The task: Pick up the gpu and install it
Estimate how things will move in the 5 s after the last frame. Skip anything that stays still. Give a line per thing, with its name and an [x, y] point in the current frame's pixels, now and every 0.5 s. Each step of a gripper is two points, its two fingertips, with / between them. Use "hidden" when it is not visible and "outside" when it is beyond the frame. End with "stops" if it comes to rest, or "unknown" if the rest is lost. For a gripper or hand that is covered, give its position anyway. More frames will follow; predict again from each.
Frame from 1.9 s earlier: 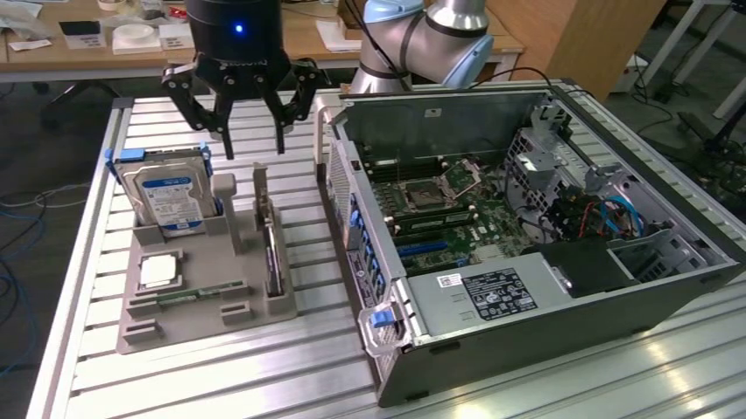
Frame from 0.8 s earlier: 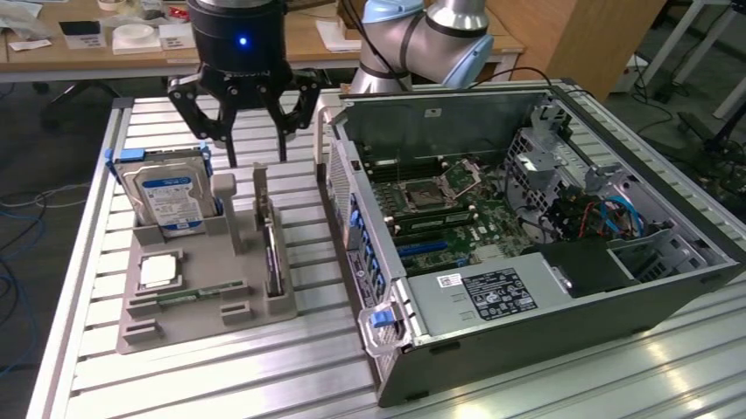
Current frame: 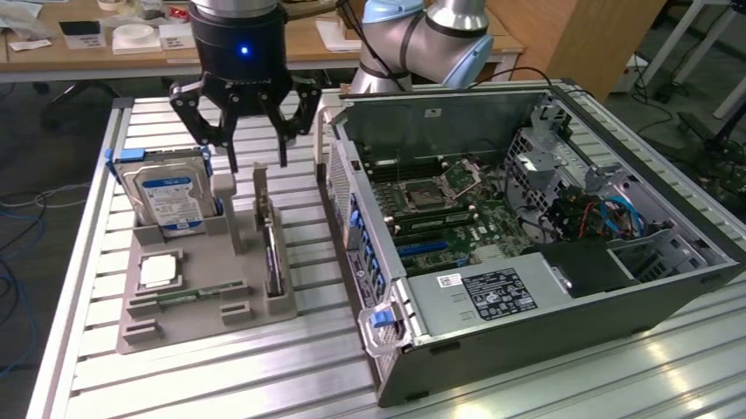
gripper: [280, 164]/[236, 169] [281, 167]/[237, 172] [281, 170]/[238, 176] [282, 173]/[238, 179] [282, 177]/[239, 183] [283, 182]/[240, 188] [283, 188]/[240, 193] [284, 193]/[241, 199] [285, 196]/[242, 202] stops

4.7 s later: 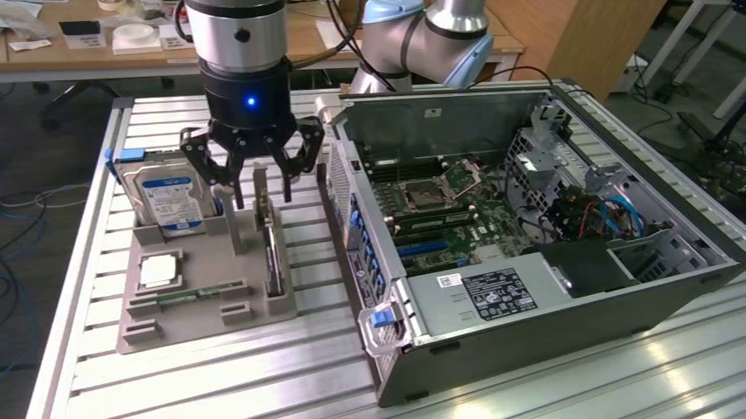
gripper: [285, 199]/[243, 205] [285, 201]/[243, 207] [286, 203]/[243, 209] [286, 205]/[244, 211] [287, 213]/[246, 220] [287, 222]/[247, 229] [288, 227]/[248, 233] [288, 231]/[249, 238] [288, 235]/[250, 241] [289, 238]/[250, 244] [289, 242]/[251, 247]

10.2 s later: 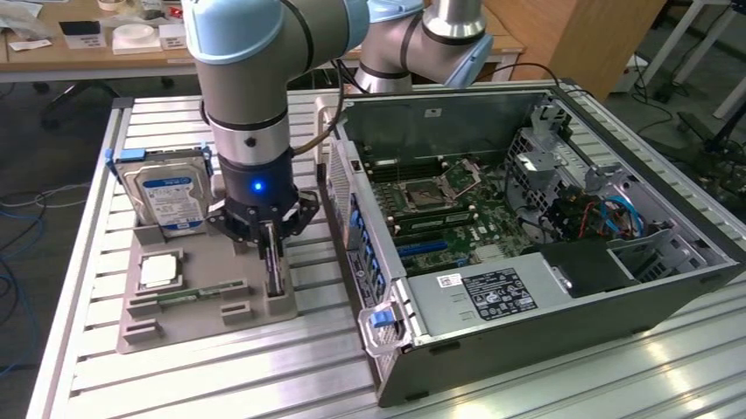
graphics card: [269, 236] [269, 232] [268, 228] [268, 223] [267, 215] [266, 207] [265, 199] [264, 193] [263, 186] [262, 177] [261, 167]
gripper: [278, 254]/[265, 256] [278, 251]/[264, 252] [277, 244]/[263, 245] [276, 236]/[262, 238] [275, 228]/[261, 230] [274, 219]/[259, 221] [274, 212]/[258, 213] [273, 205]/[257, 206] [272, 197]/[256, 198] [271, 188]/[254, 189] [270, 178]/[253, 179]

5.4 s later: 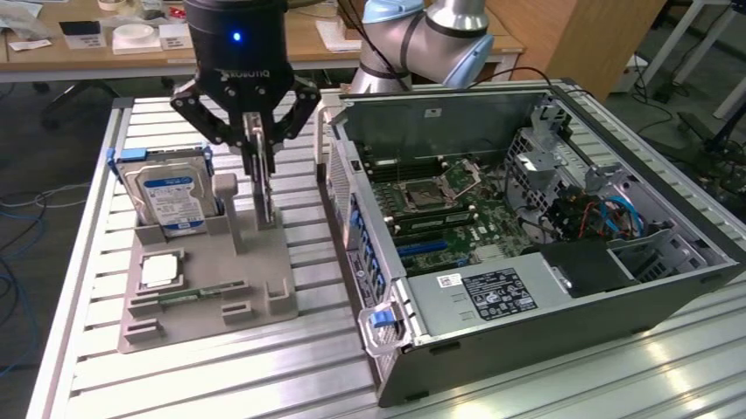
graphics card: [260, 159] [258, 152] [257, 143] [256, 133] [255, 127] [254, 121] [257, 121] [262, 121] [269, 120] [275, 120] [279, 120]
gripper: [269, 169]/[251, 170] [268, 160]/[250, 162] [267, 156]/[249, 158] [266, 144]/[248, 146] [265, 133]/[246, 135] [265, 132]/[246, 134] [266, 132]/[247, 134] [273, 132]/[254, 133] [279, 131]/[261, 133] [283, 131]/[264, 133] [286, 131]/[268, 132]

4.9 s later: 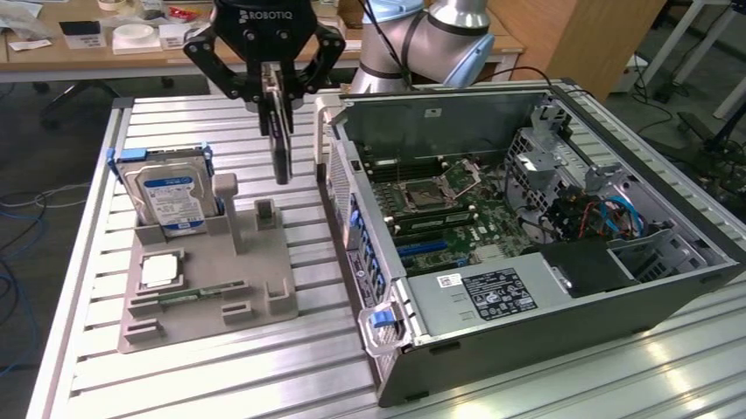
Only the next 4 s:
graphics card: [277, 120] [283, 119] [288, 119] [293, 118] [298, 118] [303, 118] [308, 118] [313, 117] [316, 116]
gripper: [285, 131]/[267, 132] [290, 130]/[272, 132] [295, 130]/[277, 132] [299, 130]/[281, 131] [304, 129]/[286, 131] [309, 129]/[291, 130] [313, 129]/[295, 130] [317, 128]/[300, 130] [321, 128]/[304, 129]

